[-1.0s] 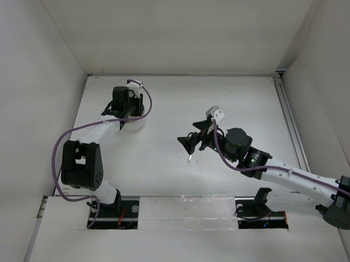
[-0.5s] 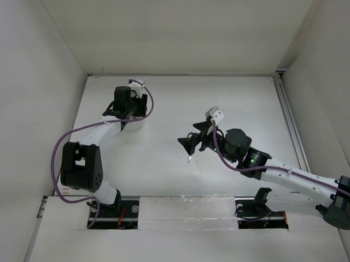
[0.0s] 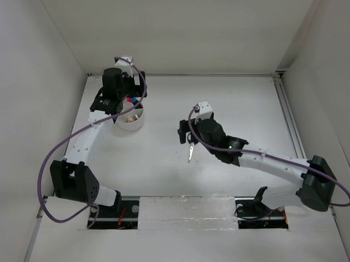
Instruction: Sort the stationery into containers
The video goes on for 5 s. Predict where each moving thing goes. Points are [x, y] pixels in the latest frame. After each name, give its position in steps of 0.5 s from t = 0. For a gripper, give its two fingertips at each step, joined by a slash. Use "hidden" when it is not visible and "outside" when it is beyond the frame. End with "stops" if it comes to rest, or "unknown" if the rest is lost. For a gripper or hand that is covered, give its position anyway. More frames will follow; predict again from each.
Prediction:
black-handled scissors: [192, 145] [192, 145] [192, 145] [192, 145] [189, 141] [184, 125] [167, 127] [158, 123] [149, 105] [122, 88] [120, 95]
robot's left gripper: [125, 84]/[145, 86] [105, 86]/[127, 79] [109, 93]/[131, 87] [110, 95]/[132, 89] [131, 100]/[150, 98] [157, 115]/[167, 117] [161, 116]/[168, 120] [164, 118]/[165, 119] [153, 99]/[154, 99] [120, 72]/[122, 72] [113, 85]/[114, 85]
robot's right gripper: [179, 129]/[197, 124] [200, 131]/[212, 131] [197, 133]/[206, 133] [199, 135]/[202, 135] [200, 131]/[200, 131] [192, 112]/[192, 112] [173, 110]/[173, 110] [166, 113]/[166, 113] [173, 114]/[192, 106] [187, 129]/[205, 118] [188, 132]/[205, 121]

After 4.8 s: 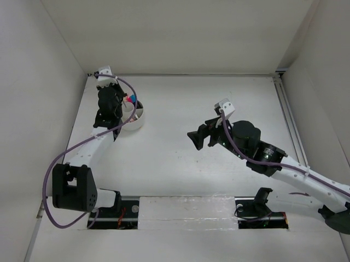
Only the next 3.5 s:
black-handled scissors: [120, 94] [120, 97] hidden [124, 101] hidden hidden hidden [124, 102]
robot's left gripper: [114, 81]/[115, 80] [111, 84]/[113, 83] [113, 89]/[114, 89] [117, 92]/[118, 91] [117, 93]/[136, 86] [91, 83]/[110, 67] [86, 122]/[106, 108] [75, 139]/[94, 125]
robot's right gripper: [188, 132]/[204, 121] [187, 133]/[204, 122] [186, 134]/[203, 123] [186, 134]/[203, 123] [186, 134]/[202, 123] [194, 124]/[213, 115] [225, 114]/[248, 111] [250, 122]/[273, 120]

